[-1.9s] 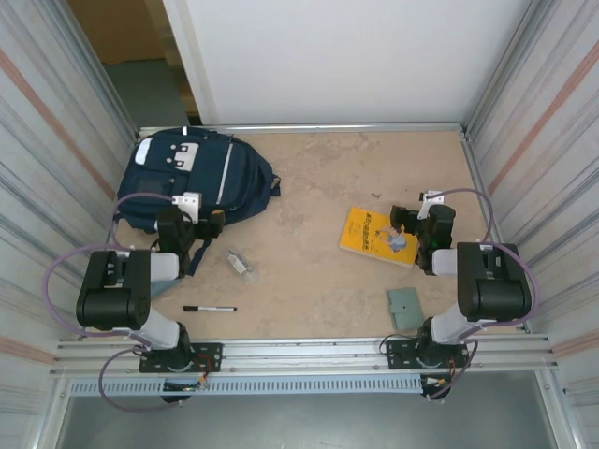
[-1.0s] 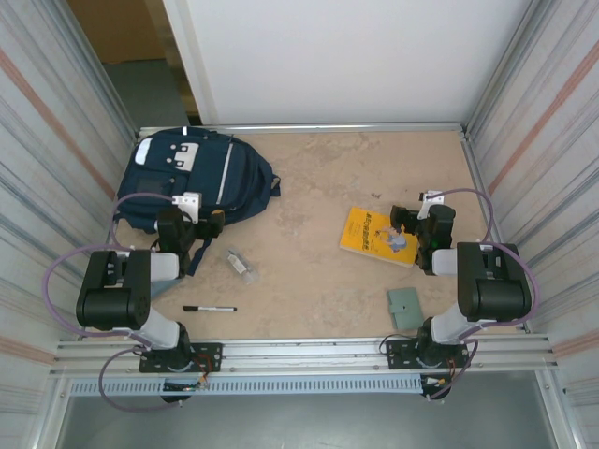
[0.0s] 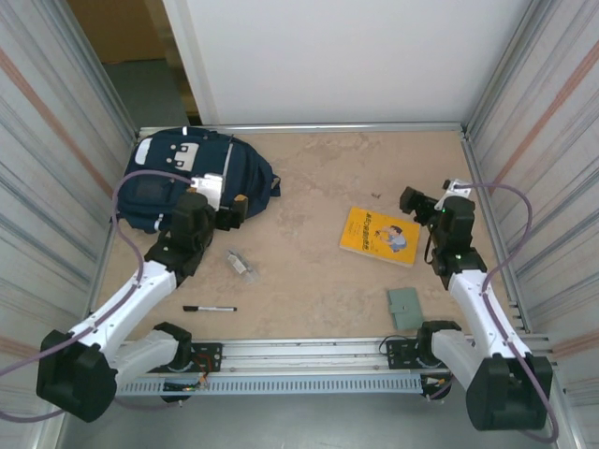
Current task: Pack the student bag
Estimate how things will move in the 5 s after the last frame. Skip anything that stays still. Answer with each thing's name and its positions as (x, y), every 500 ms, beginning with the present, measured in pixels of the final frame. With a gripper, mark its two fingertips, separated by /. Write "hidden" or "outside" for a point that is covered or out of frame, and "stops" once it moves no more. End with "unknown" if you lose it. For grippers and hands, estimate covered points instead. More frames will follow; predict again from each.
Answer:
navy blue backpack: (195, 180) (196, 180) (197, 180) (198, 180) (227, 181) (287, 181) (296, 193) (292, 179) (291, 179) (290, 179) (283, 178)
robot's left gripper: (203, 191)/(239, 199) (217, 191)/(250, 195) (219, 181)/(244, 182) (241, 181)/(244, 182) (272, 184)/(272, 184) (299, 193)/(299, 194) (291, 207)/(291, 207) (251, 164)/(263, 178) (271, 223)/(288, 228) (261, 231)/(278, 231) (252, 223)/(269, 226)
robot's right gripper: (413, 189)/(444, 200) (368, 244)/(401, 245) (371, 245)/(397, 245) (378, 244)/(402, 245) (385, 246)/(411, 251) (370, 236)/(394, 241) (361, 217)/(380, 224) (360, 213)/(378, 221) (361, 221)/(381, 229) (354, 202)/(373, 208) (354, 195)/(371, 200)

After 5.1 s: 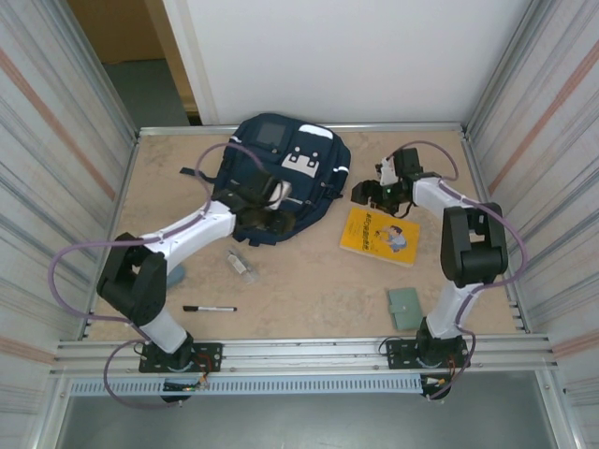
navy blue backpack: (282, 178) (282, 178) (282, 180) (285, 183) (294, 185) (298, 186) (300, 186) (304, 186) stops
robot's left gripper: (270, 217)/(286, 224) (296, 192)/(313, 201) (308, 197)/(308, 197) (304, 186)/(304, 186) (311, 188)/(311, 188) (311, 188)/(311, 188) (314, 185)/(314, 185) (321, 189)/(321, 190) (313, 190)/(320, 195) (314, 238)/(326, 241) (308, 246)/(320, 247)
robot's right gripper: (354, 198)/(371, 204) (348, 230)/(367, 234) (343, 230)/(362, 232) (341, 205)/(355, 204) (331, 216)/(339, 213) (335, 215)/(335, 215) (315, 236)/(316, 236) (308, 247)/(311, 245) (324, 246)/(334, 243) (344, 234)/(358, 234) (349, 235)/(362, 235)

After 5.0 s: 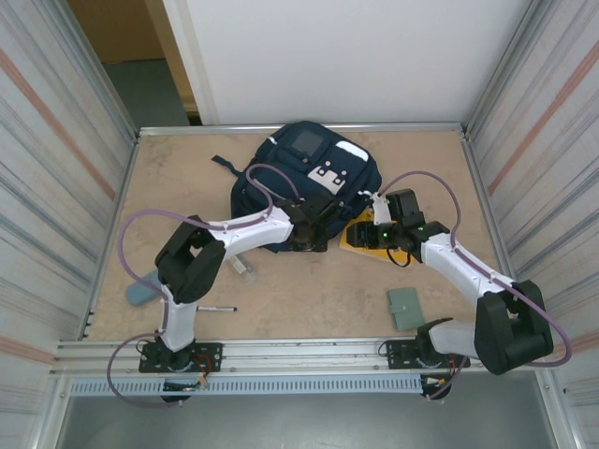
navy blue backpack: (305, 185) (305, 185) (309, 185) (310, 185) (311, 185) (313, 186) (320, 191) (322, 192) (318, 191) (314, 191) (316, 198)
robot's left gripper: (308, 246)/(320, 247) (312, 246)/(312, 246) (322, 237)/(322, 238) (327, 238)/(327, 238) (306, 235)/(306, 235) (291, 236)/(292, 237) (318, 237)/(318, 237) (322, 240)/(322, 240) (278, 230)/(278, 230) (311, 244)/(311, 244) (334, 250)/(335, 250)
robot's right gripper: (349, 235)/(362, 235) (350, 234)/(363, 234) (344, 227)/(358, 239) (335, 212)/(344, 227) (334, 211)/(335, 213) (343, 203)/(350, 216) (337, 209)/(348, 227) (338, 227)/(343, 235) (340, 218)/(341, 220) (353, 211)/(364, 222) (366, 220)/(381, 238)

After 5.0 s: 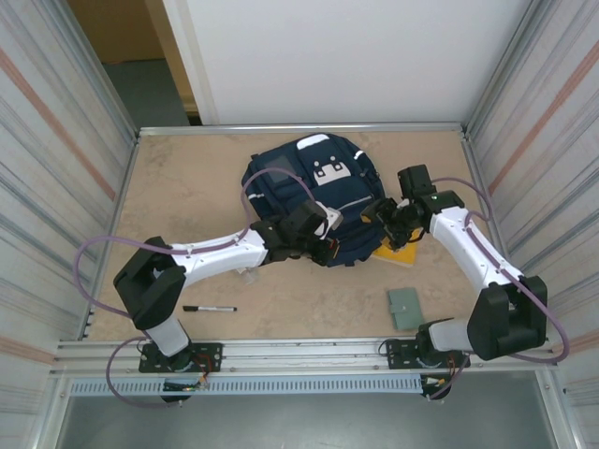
navy blue backpack: (316, 198) (316, 198) (314, 194) (314, 192) (312, 195) (310, 199) (305, 198) (299, 194) stops
robot's left gripper: (334, 250)/(335, 250) (335, 252)/(335, 253) (290, 236)/(290, 236) (261, 225)/(261, 225) (244, 214)/(253, 212) (271, 241)/(285, 240) (246, 232)/(258, 227) (252, 215)/(265, 212) (262, 218)/(276, 215) (264, 221)/(275, 218) (273, 197)/(273, 197)
robot's right gripper: (366, 220)/(381, 238) (348, 241)/(352, 246) (364, 229)/(364, 230) (354, 227)/(355, 227) (334, 240)/(342, 243) (367, 218)/(382, 224) (322, 233)/(333, 236) (335, 216)/(347, 220) (368, 201)/(386, 206) (381, 208)/(402, 213) (378, 221)/(409, 231)

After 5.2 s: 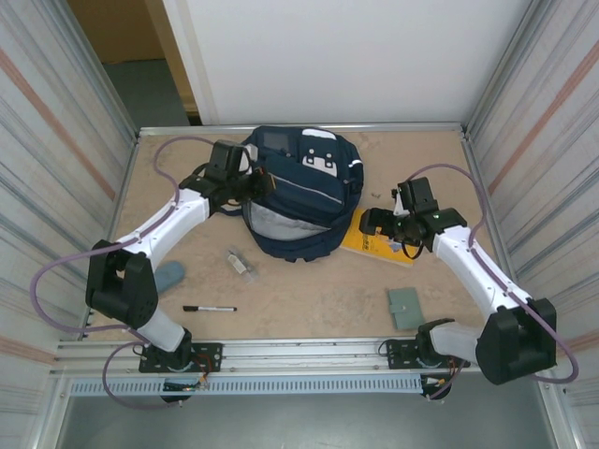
navy blue backpack: (301, 192) (300, 189) (301, 189) (300, 190) (294, 188) (293, 188) (293, 188) (292, 188) (290, 187) stops
yellow book: (380, 237) (380, 237) (380, 237) (380, 237) (380, 237) (377, 242) (374, 247) (371, 252) (354, 275) (337, 298) (328, 303)
robot's left gripper: (272, 185)/(272, 185) (270, 170)/(270, 170) (270, 167)/(270, 167) (267, 166)/(267, 166) (259, 195)/(259, 195) (272, 208)/(284, 208) (259, 254)/(273, 256) (267, 260)/(281, 263) (278, 257)/(292, 262) (293, 263)/(306, 269) (310, 274)/(321, 283)
robot's right gripper: (366, 224)/(397, 231) (333, 225)/(357, 226) (324, 209)/(351, 195) (330, 191)/(360, 181) (355, 234)/(385, 235) (370, 225)/(393, 233) (357, 211)/(373, 217) (342, 240)/(356, 243) (310, 292)/(322, 288) (326, 297)/(346, 294) (360, 289)/(378, 295)

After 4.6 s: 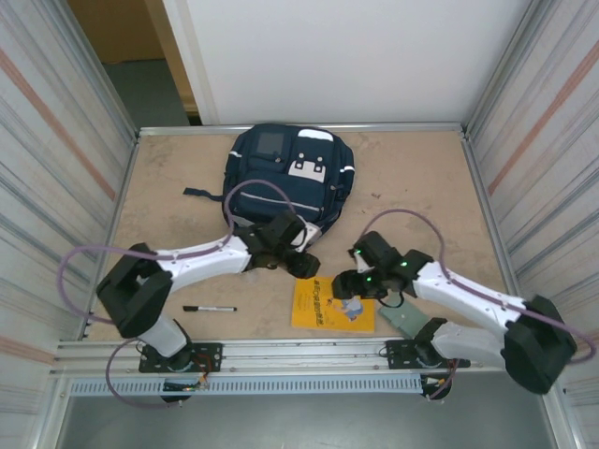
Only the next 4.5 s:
yellow book: (333, 303) (327, 303) (320, 303) (314, 303) (314, 303) (312, 300) (309, 296) (311, 296) (313, 296) (316, 296)
robot's left gripper: (303, 262)/(316, 270) (308, 276)/(319, 285) (282, 292)/(295, 300) (271, 293)/(285, 300) (279, 293)/(293, 299) (283, 296)/(297, 301) (279, 301)/(293, 305) (274, 301)/(290, 303) (287, 306)/(300, 305) (296, 303)/(298, 303)
robot's right gripper: (337, 291)/(357, 291) (358, 290)/(375, 294) (329, 270)/(343, 272) (312, 235)/(332, 238) (347, 296)/(372, 304) (333, 292)/(350, 300) (328, 279)/(340, 285) (334, 287)/(345, 290) stops

